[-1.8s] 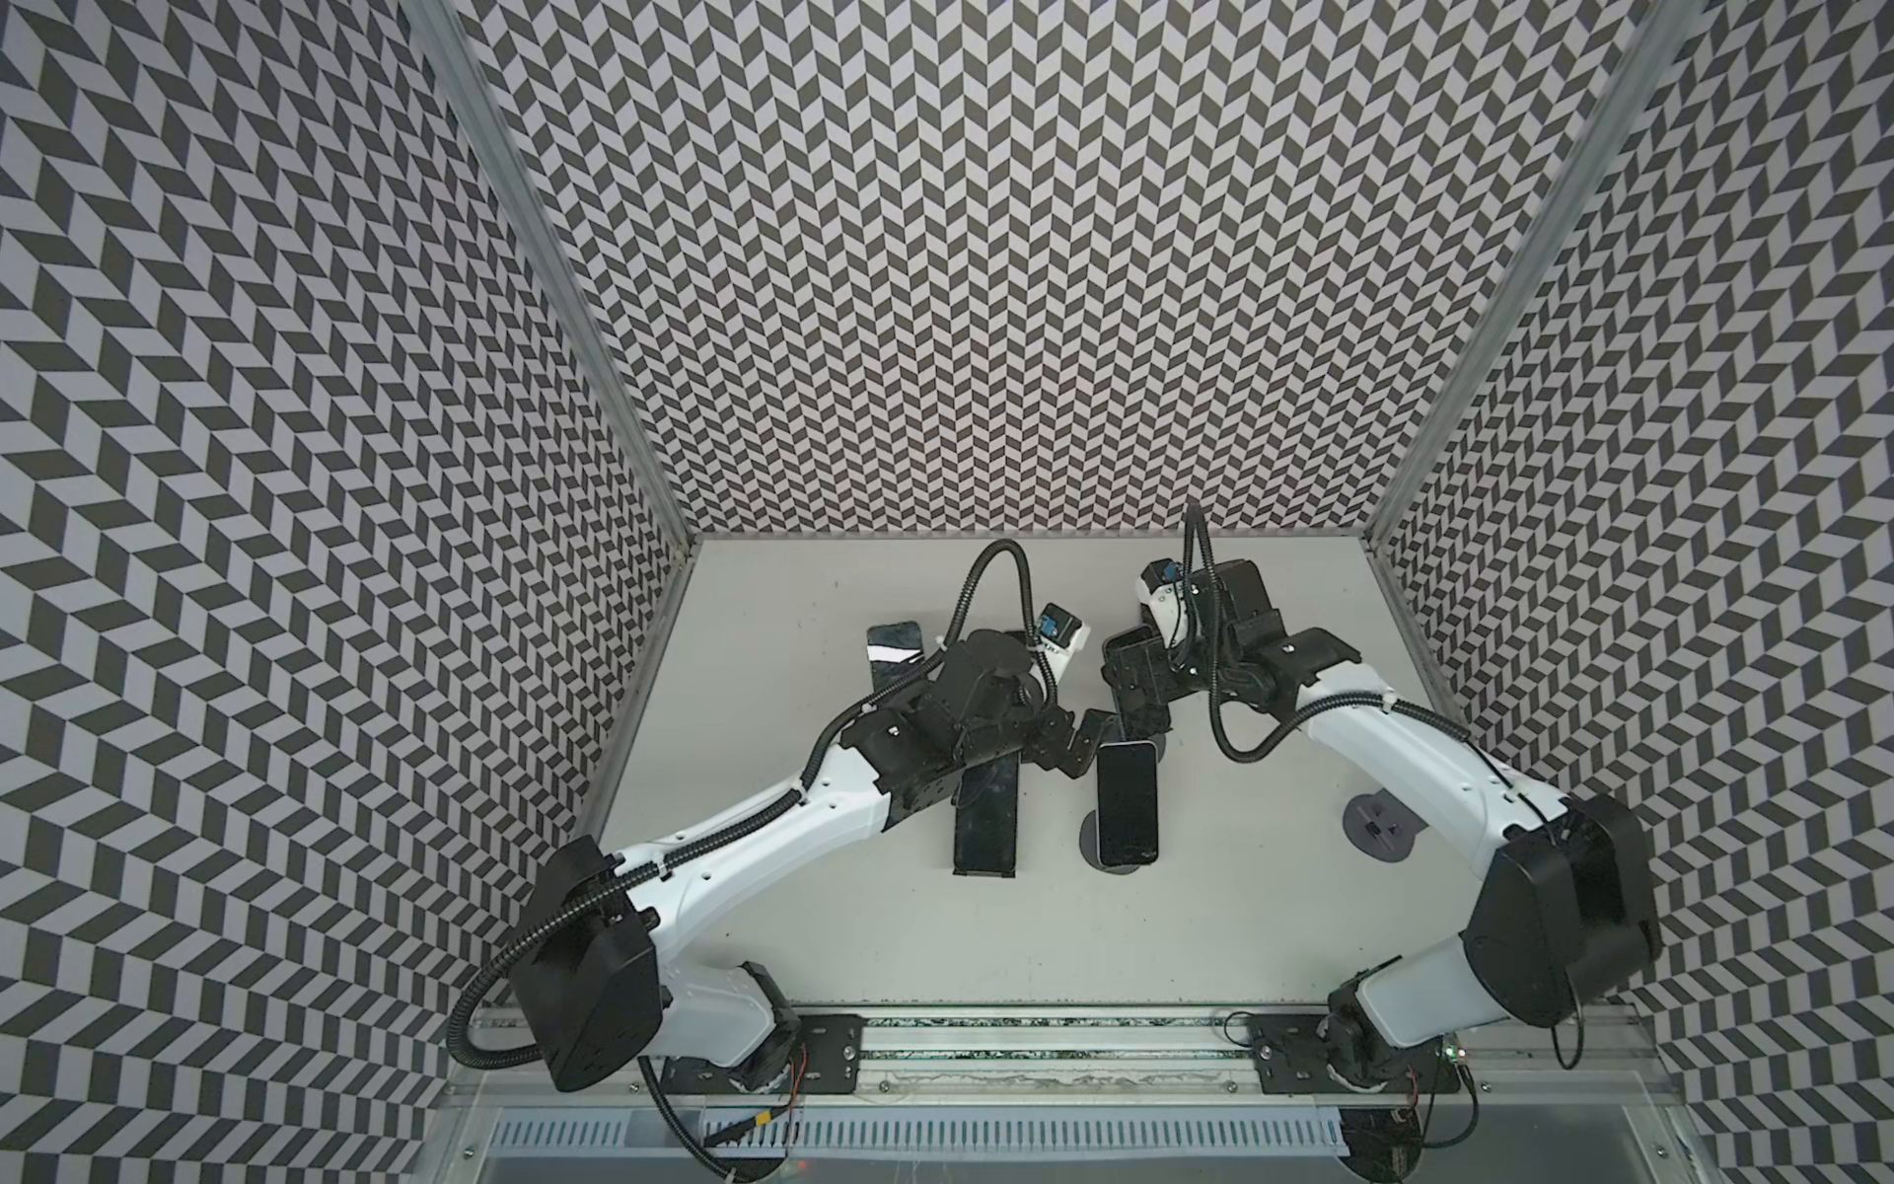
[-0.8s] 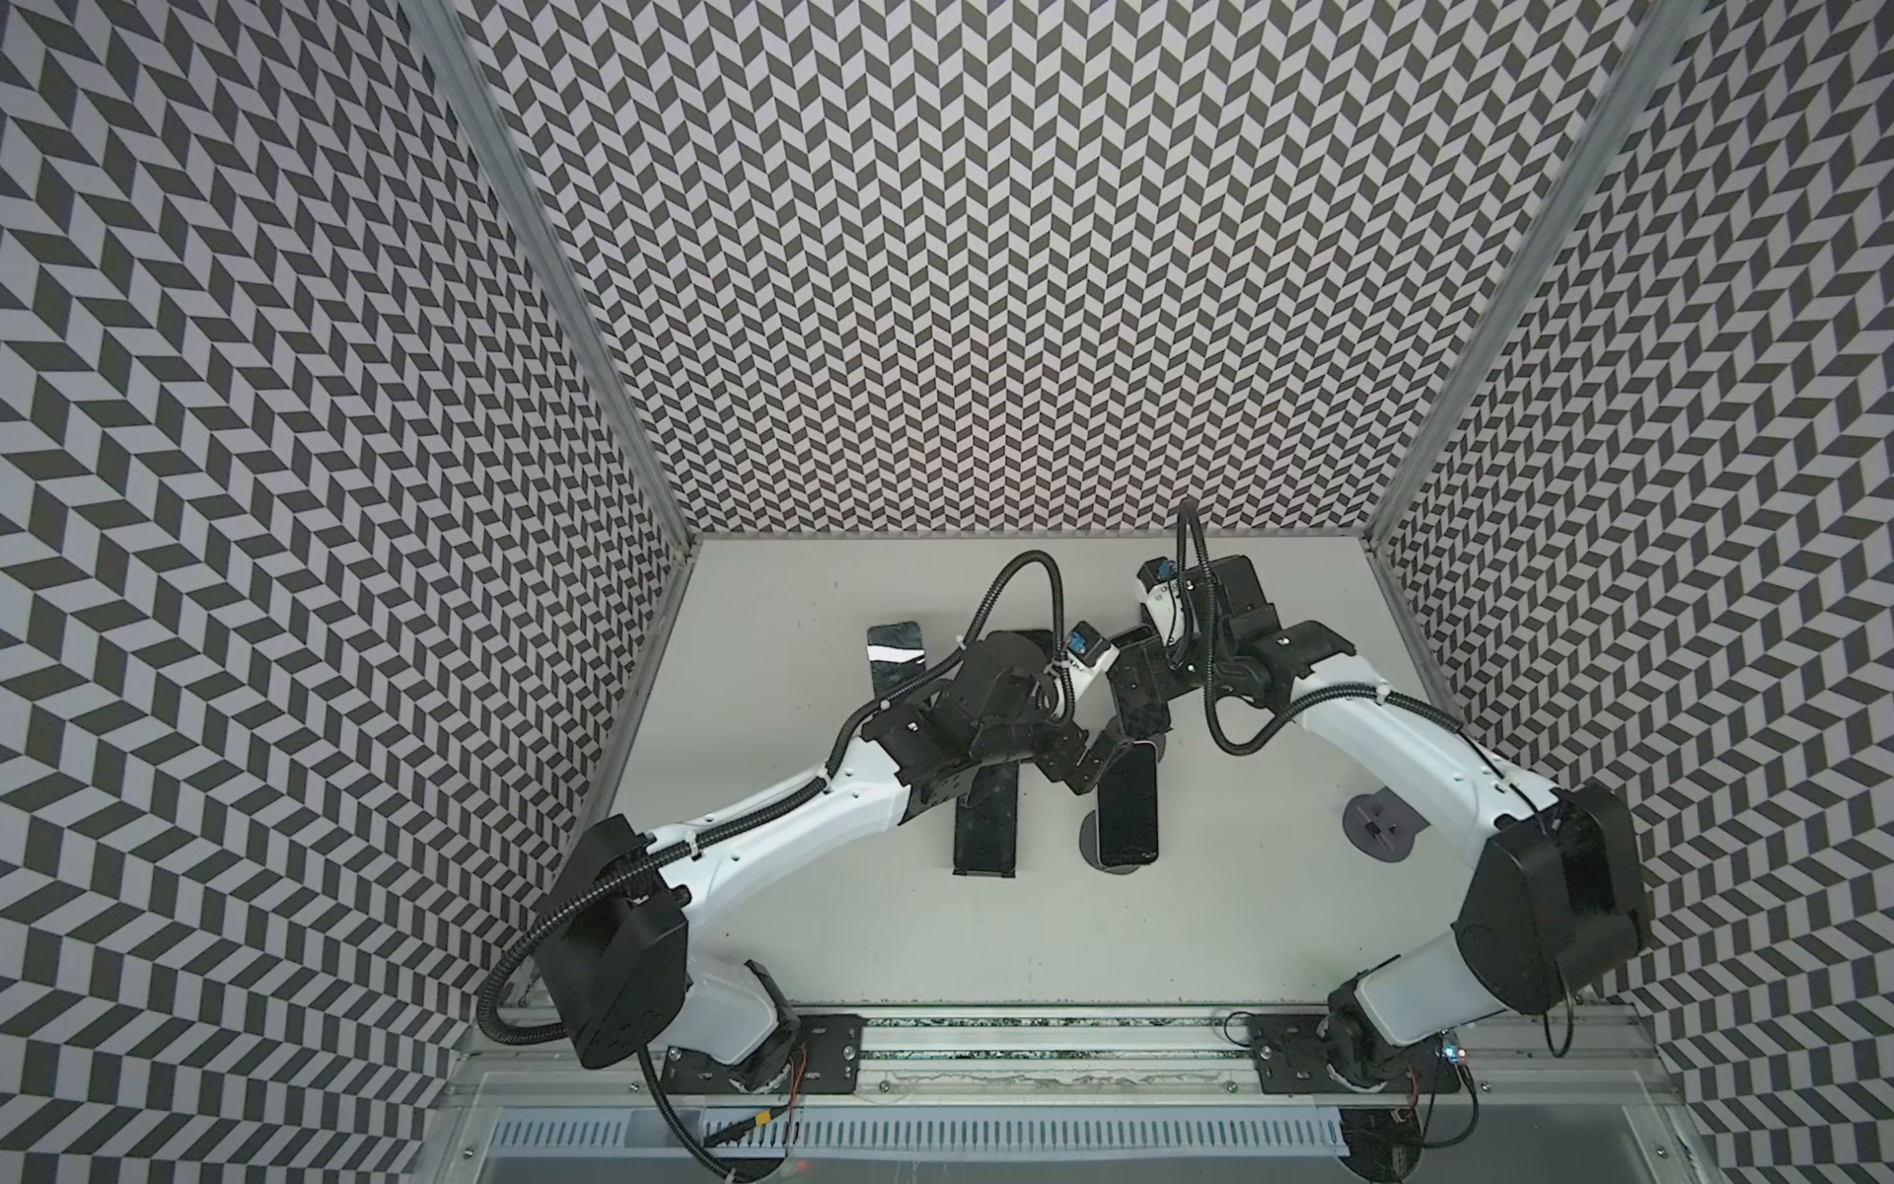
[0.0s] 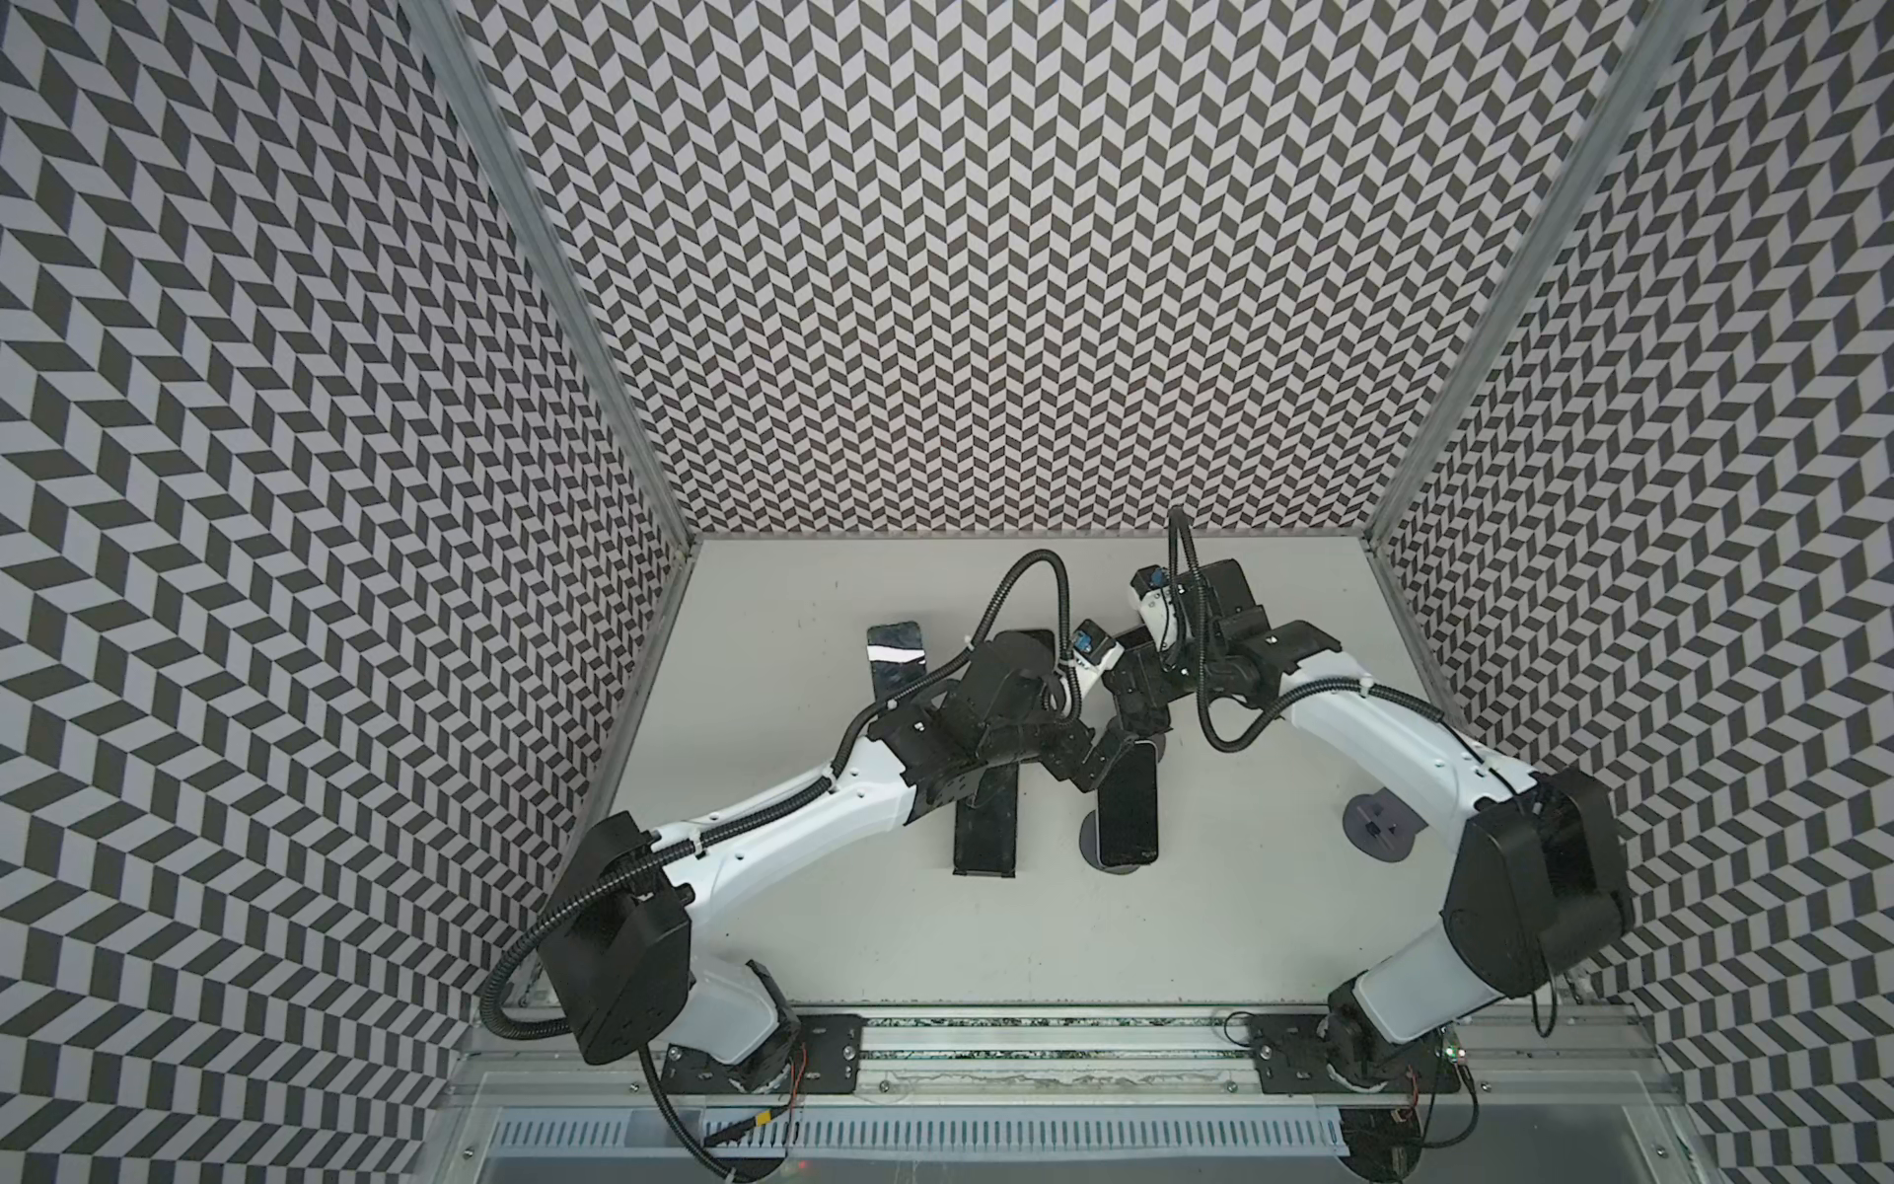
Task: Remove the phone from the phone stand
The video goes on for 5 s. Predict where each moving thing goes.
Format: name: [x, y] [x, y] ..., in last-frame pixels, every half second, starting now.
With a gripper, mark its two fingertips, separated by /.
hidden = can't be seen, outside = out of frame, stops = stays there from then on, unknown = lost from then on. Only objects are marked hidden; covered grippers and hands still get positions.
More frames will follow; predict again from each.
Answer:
black smartphone: [1139, 684] [1139, 684] [1139, 684] [1139, 684] [1139, 684] [1139, 684] [1139, 684] [1139, 684] [1139, 684] [1144, 684] [1178, 673]
robot's left gripper: [1077, 684]/[1135, 740] [1072, 686]/[1132, 741] [1072, 687]/[1132, 741] [1073, 688]/[1132, 742] [1073, 688]/[1132, 743] [1073, 688]/[1132, 743] [1074, 686]/[1132, 742] [1076, 681]/[1135, 736] [1080, 669]/[1141, 723] [1079, 660]/[1143, 707] [1085, 657]/[1151, 699]

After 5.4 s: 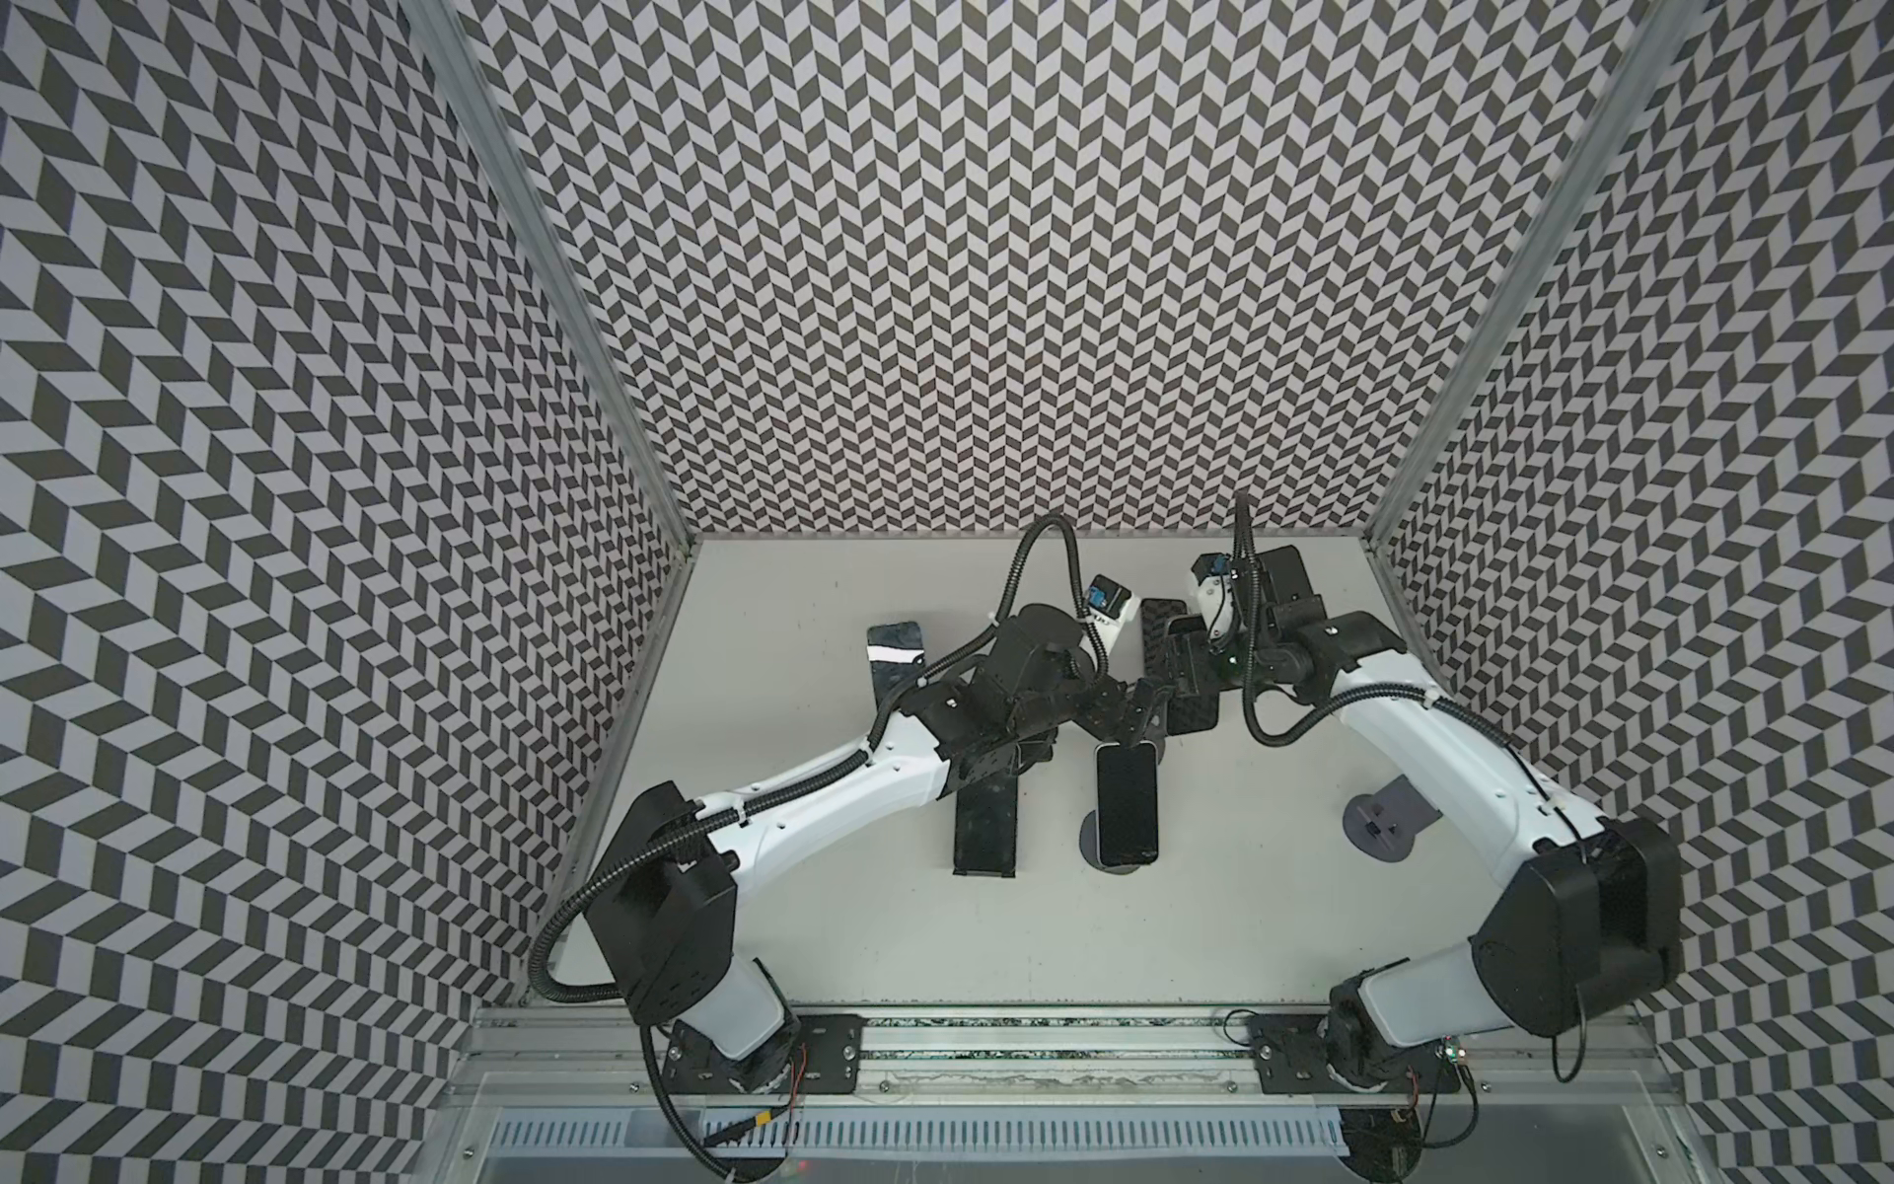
black smartphone: [1190, 675] [1202, 675] [1213, 682] [1218, 688] [1221, 684] [1225, 668] [1232, 667] [1242, 667] stops
robot's left gripper: [1097, 648]/[1164, 689] [1116, 642]/[1181, 685] [1127, 643]/[1190, 686] [1135, 633]/[1195, 684] [1138, 626]/[1193, 687] [1134, 638]/[1188, 697] [1148, 626]/[1202, 685] [1149, 625]/[1204, 683] [1150, 616]/[1206, 675] [1144, 610]/[1200, 665] [1134, 600]/[1187, 650]
robot's right gripper: [1141, 664]/[1191, 653] [1169, 666]/[1220, 660] [1185, 661]/[1237, 658] [1188, 681]/[1240, 681] [1195, 672]/[1247, 674] [1195, 654]/[1246, 659] [1203, 657]/[1253, 663] [1214, 654]/[1265, 661] [1222, 658]/[1273, 665] stops

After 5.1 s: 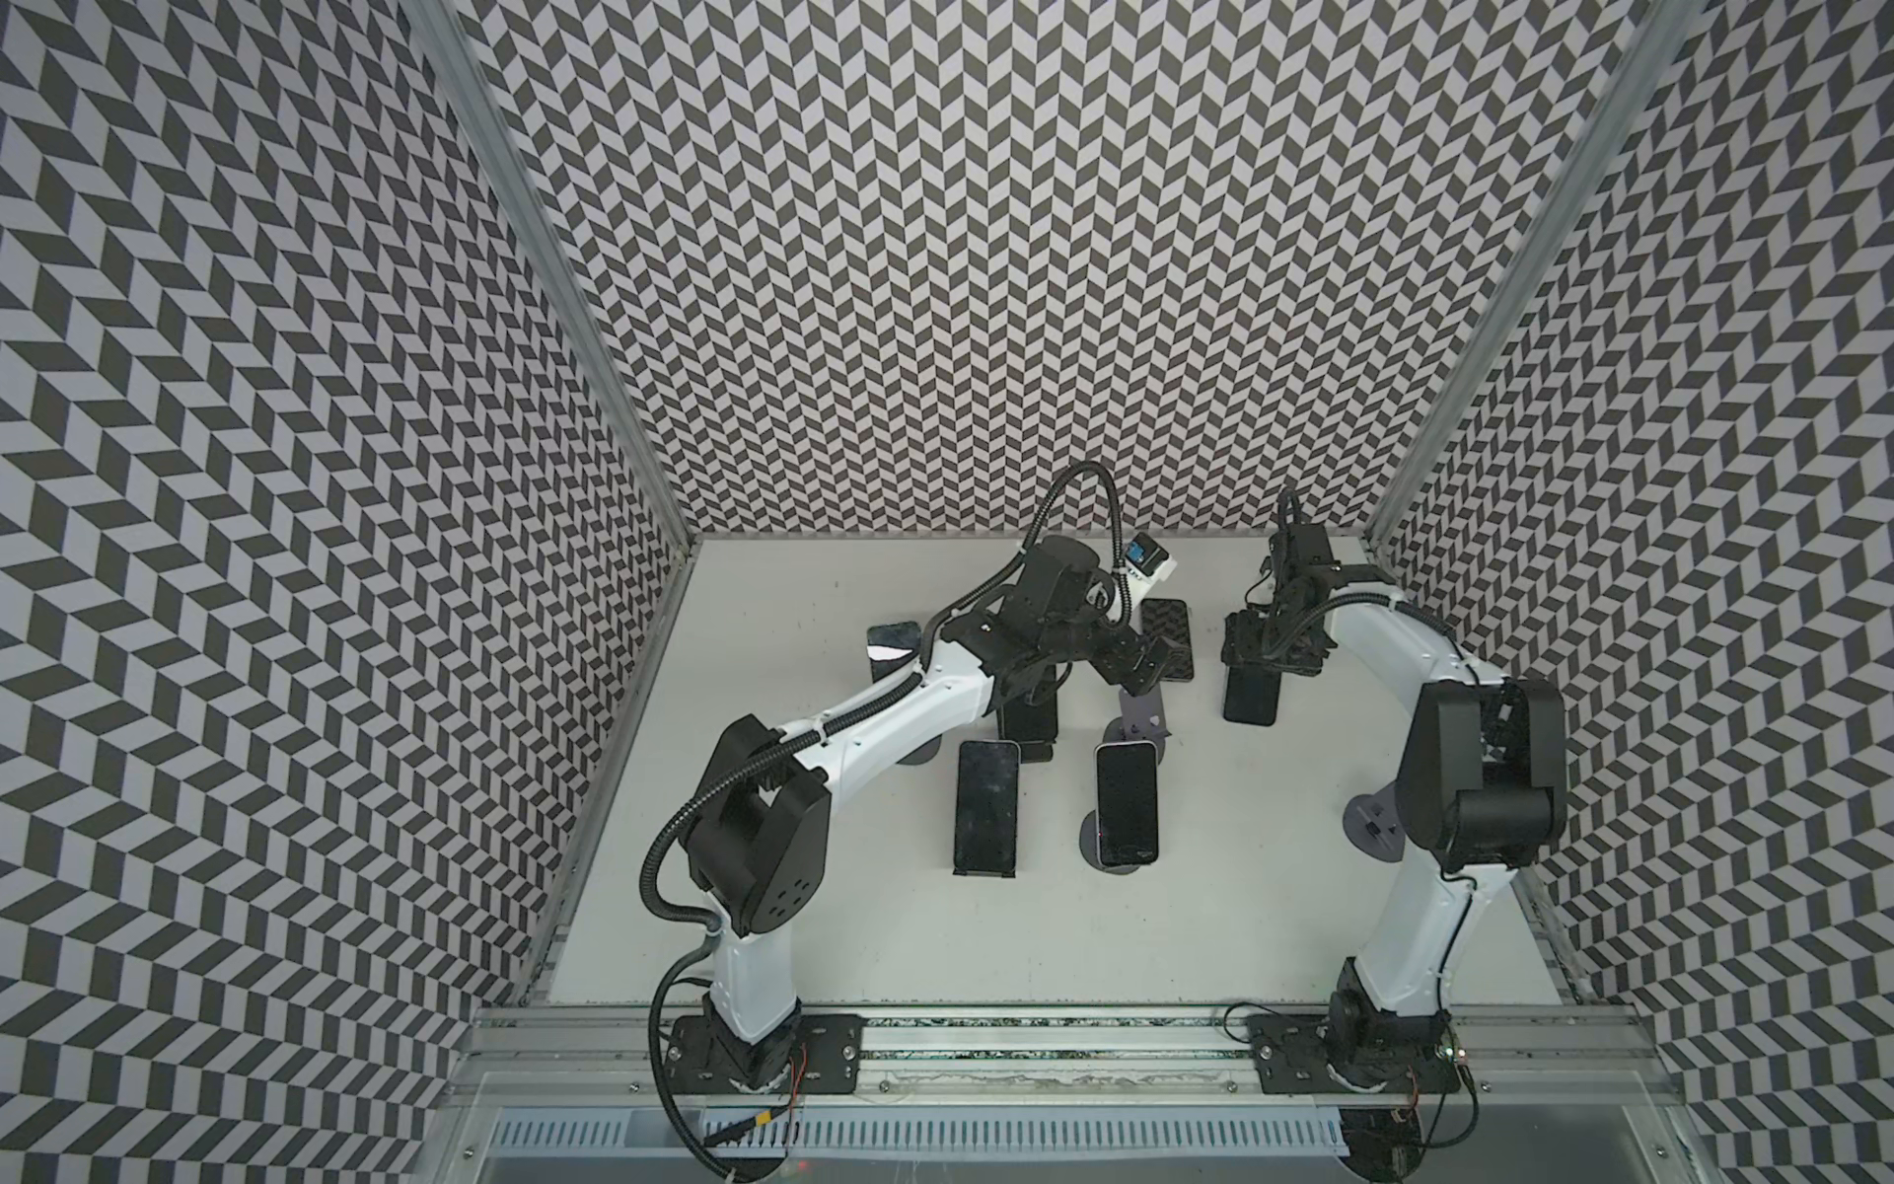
black smartphone: [1252, 666] [1243, 654] [1234, 633] stops
robot's left gripper: [1137, 601]/[1188, 652] [1130, 612]/[1178, 667] [1119, 600]/[1169, 654] [1090, 583]/[1142, 630] stops
robot's right gripper: [1227, 656]/[1278, 663] [1219, 645]/[1269, 652] [1212, 622]/[1259, 630] [1210, 618]/[1258, 625] [1212, 618]/[1260, 624] [1206, 620]/[1253, 626] stops

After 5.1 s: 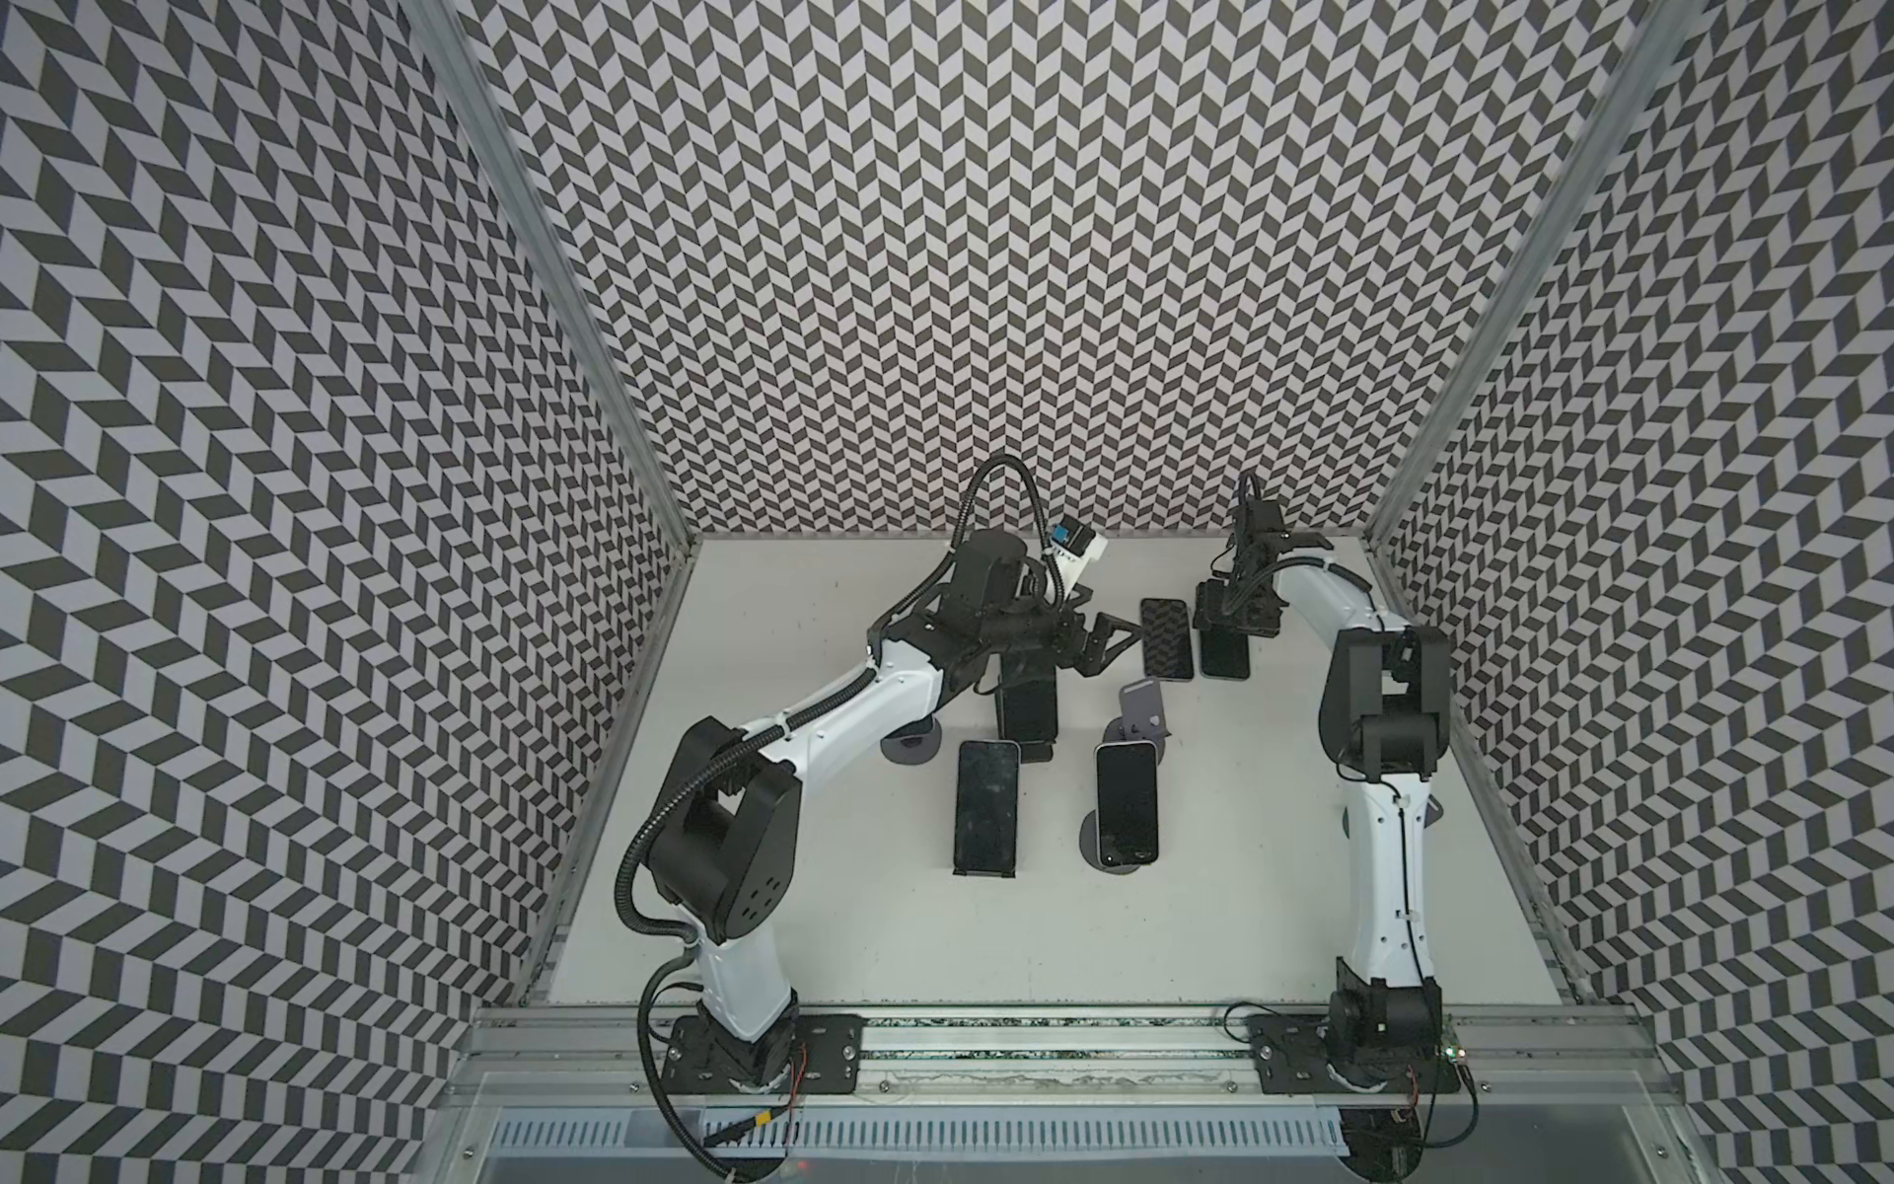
robot's left gripper: [1095, 596]/[1143, 632] [1094, 599]/[1141, 636] [1094, 595]/[1141, 632] [1093, 592]/[1141, 632] [1064, 542]/[1125, 586] [1035, 583]/[1108, 616] [963, 661]/[1039, 678] [952, 730]/[1029, 741] [951, 764]/[1027, 774] [949, 777]/[1024, 788] [953, 782]/[1028, 794]
robot's right gripper: [1198, 624]/[1243, 630] [1197, 623]/[1244, 630] [1196, 620]/[1244, 627] [1191, 617]/[1244, 626] [1199, 591]/[1259, 605] [1182, 590]/[1242, 603] [1130, 622]/[1185, 629] [1127, 655]/[1181, 663] [1127, 680]/[1181, 689] [1120, 690]/[1174, 698] [1108, 709]/[1154, 711]

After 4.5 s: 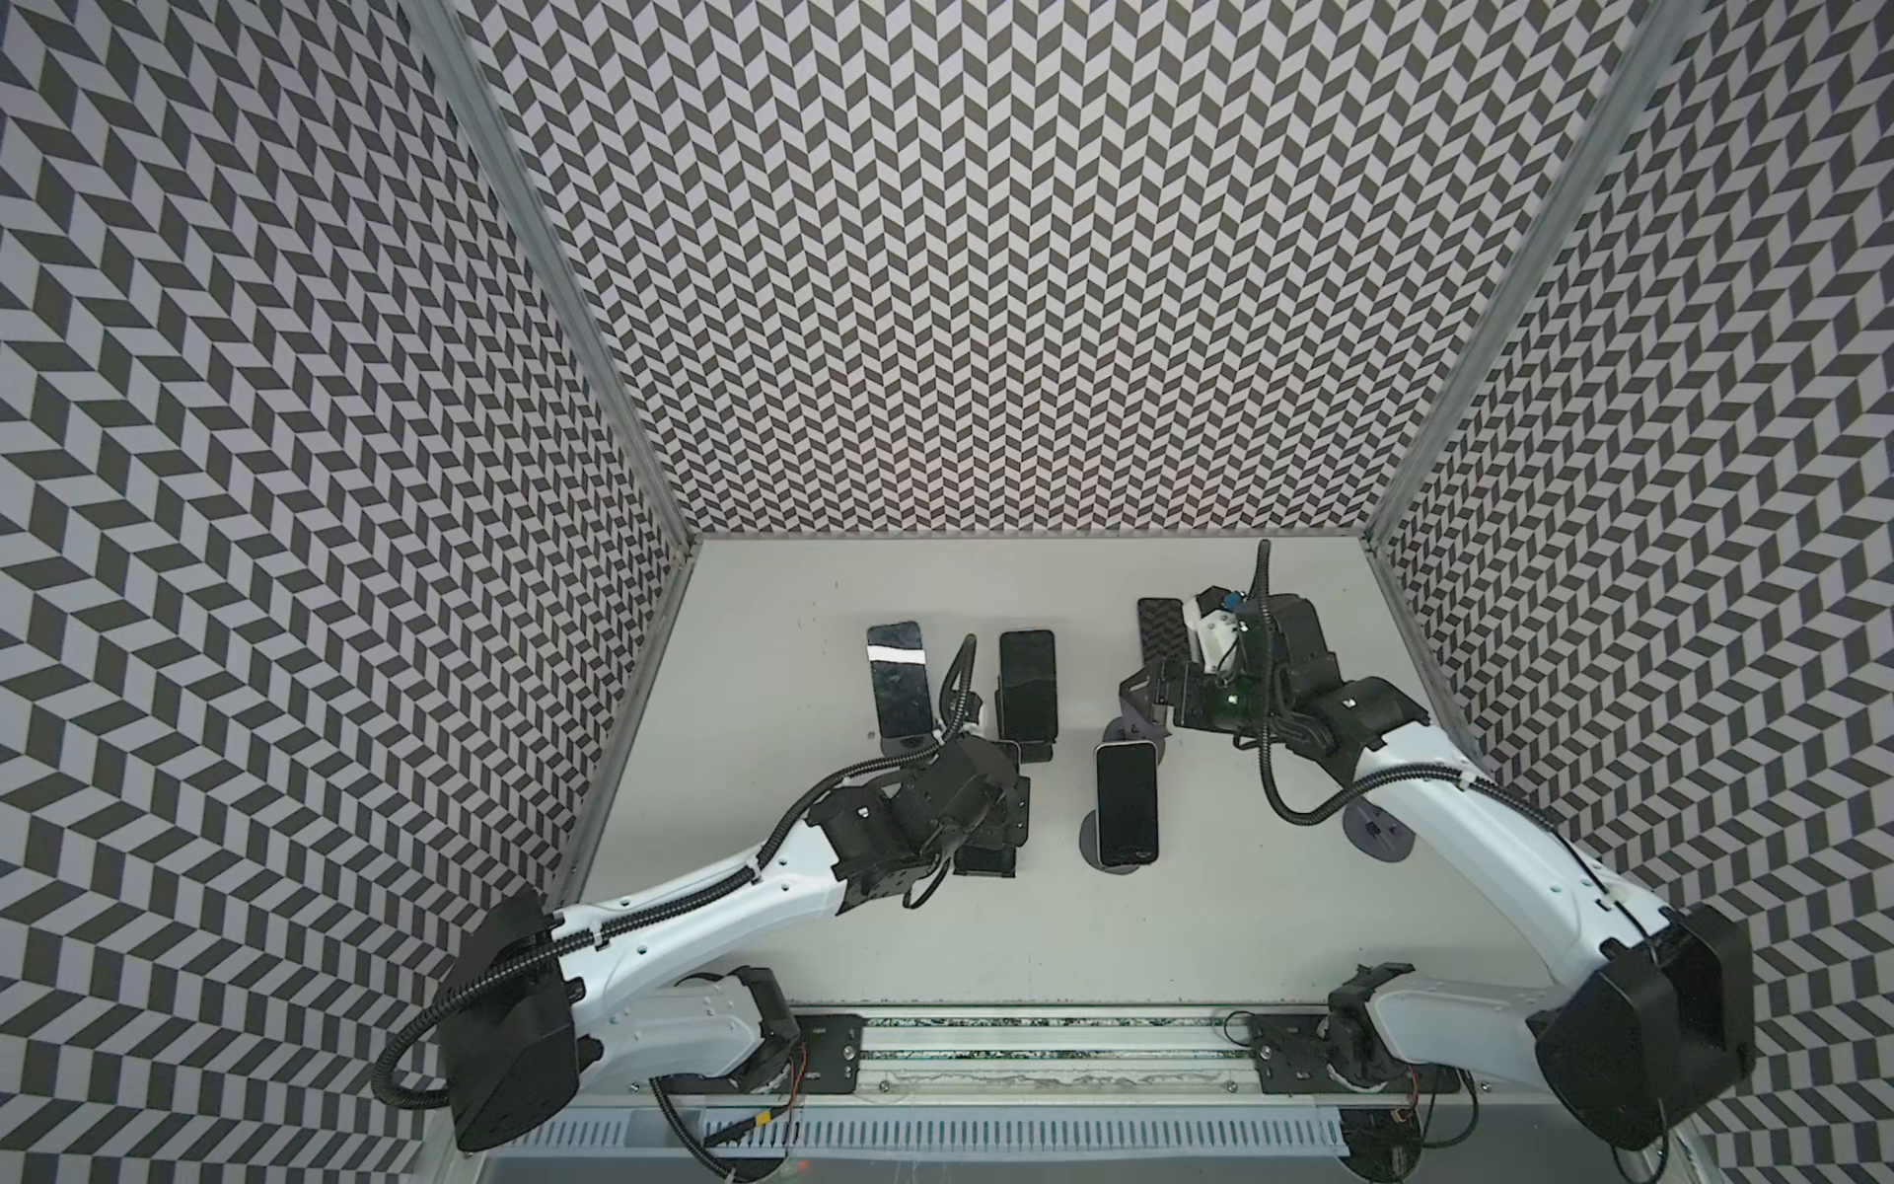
robot's right gripper: [1120, 690]/[1174, 698] [1108, 709]/[1154, 711] [1099, 740]/[1136, 728] [1096, 780]/[1132, 763] [1094, 788]/[1135, 775] [1095, 798]/[1137, 786] [1093, 793]/[1135, 782] [1090, 788]/[1132, 778] [1090, 790]/[1130, 779] [1088, 787]/[1128, 776] [1075, 773]/[1115, 763]

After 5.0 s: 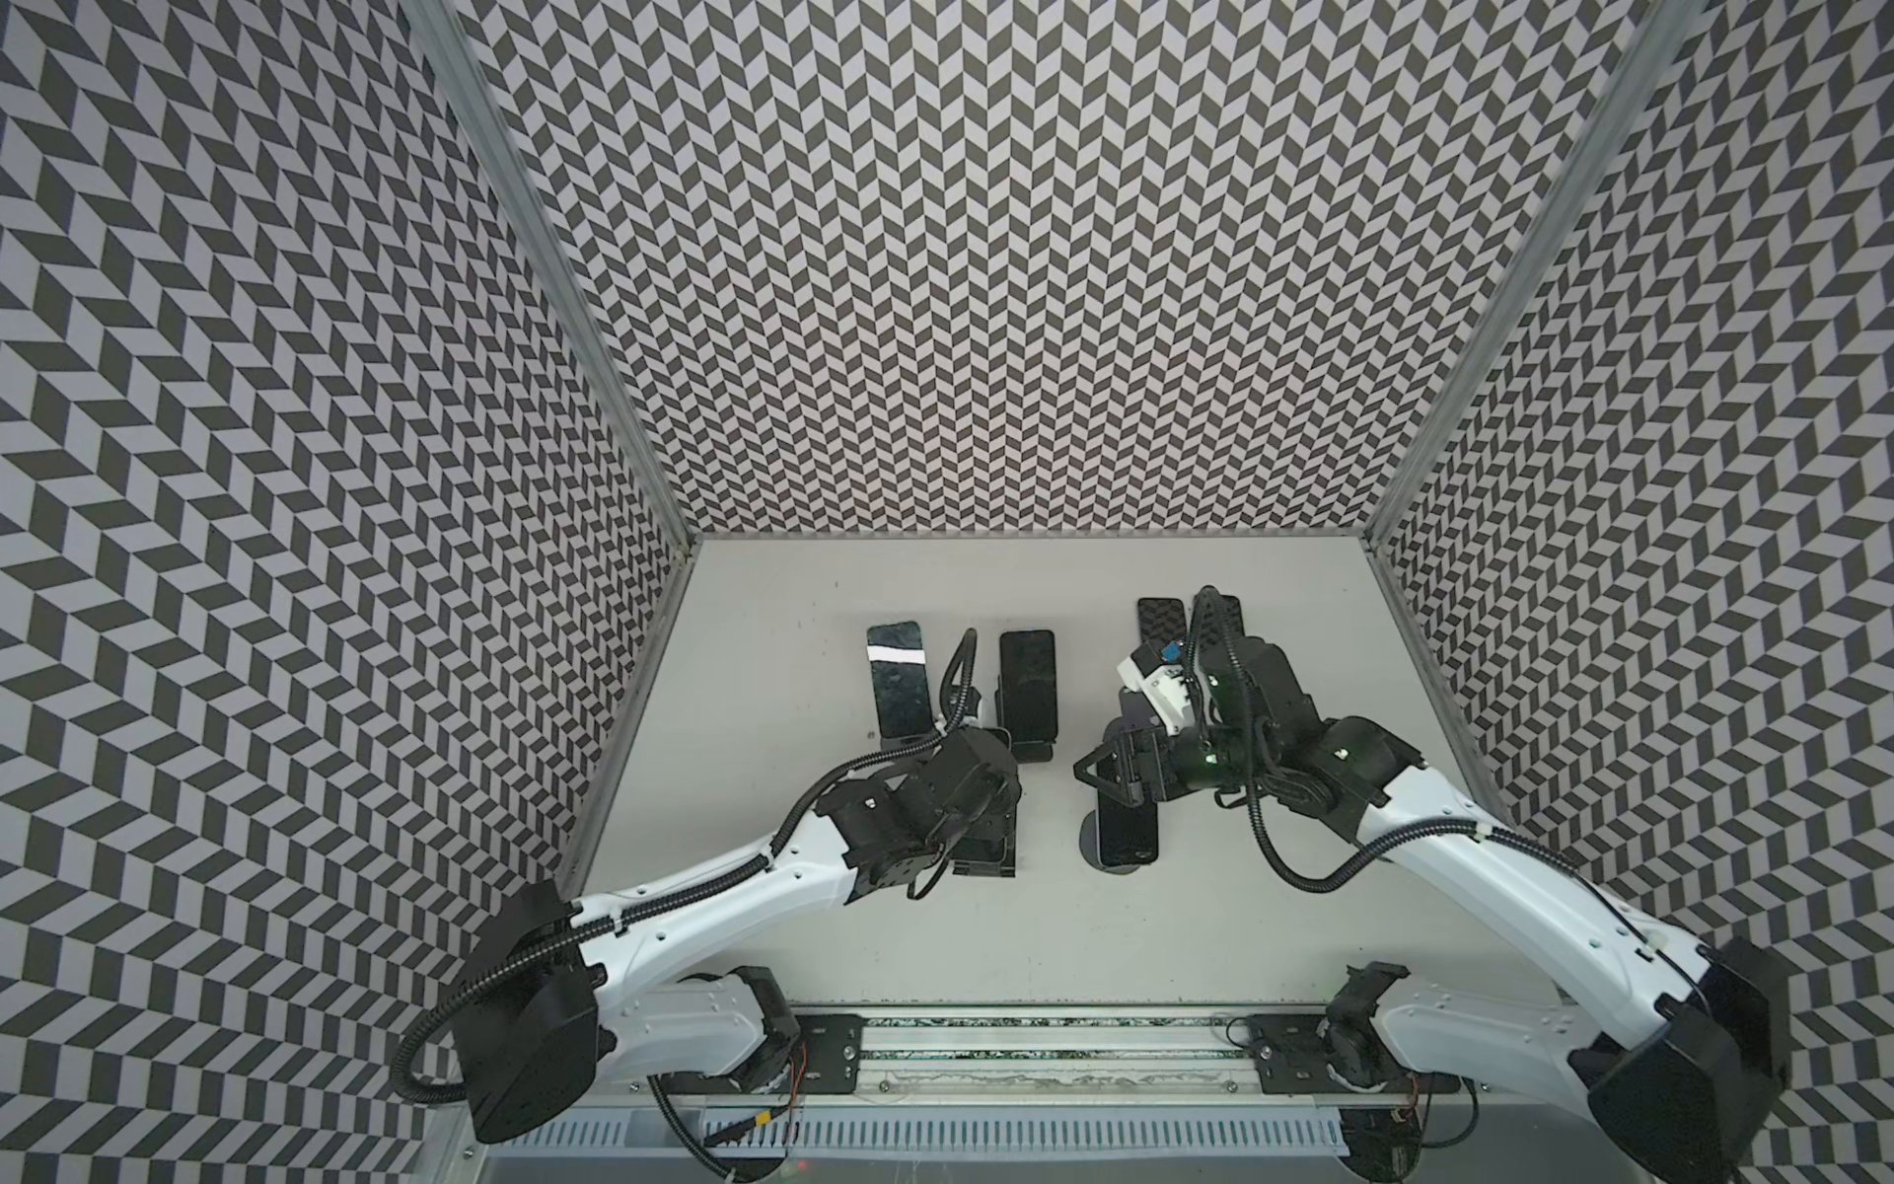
dark blue-black smartphone: [977, 796] [965, 787] [959, 782] [946, 767] [920, 735] [888, 699] [850, 674] [817, 660] [799, 657] [770, 645] [745, 642]
robot's left gripper: [954, 772]/[1010, 779] [940, 765]/[996, 770] [937, 761]/[992, 766] [925, 751]/[980, 754] [888, 715]/[943, 714] [857, 681]/[912, 680] [816, 658]/[871, 652] [775, 647]/[830, 638] [769, 654]/[820, 650] [744, 633]/[794, 632] [729, 634]/[776, 634]
robot's right gripper: [1075, 773]/[1115, 763] [1061, 767]/[1101, 757] [1051, 762]/[1090, 750] [1040, 744]/[1079, 731] [1006, 729]/[1046, 712] [975, 735]/[1014, 716] [957, 715]/[995, 696] [942, 708]/[981, 689] [902, 666]/[942, 650] [884, 668]/[926, 649] [885, 661]/[927, 640]

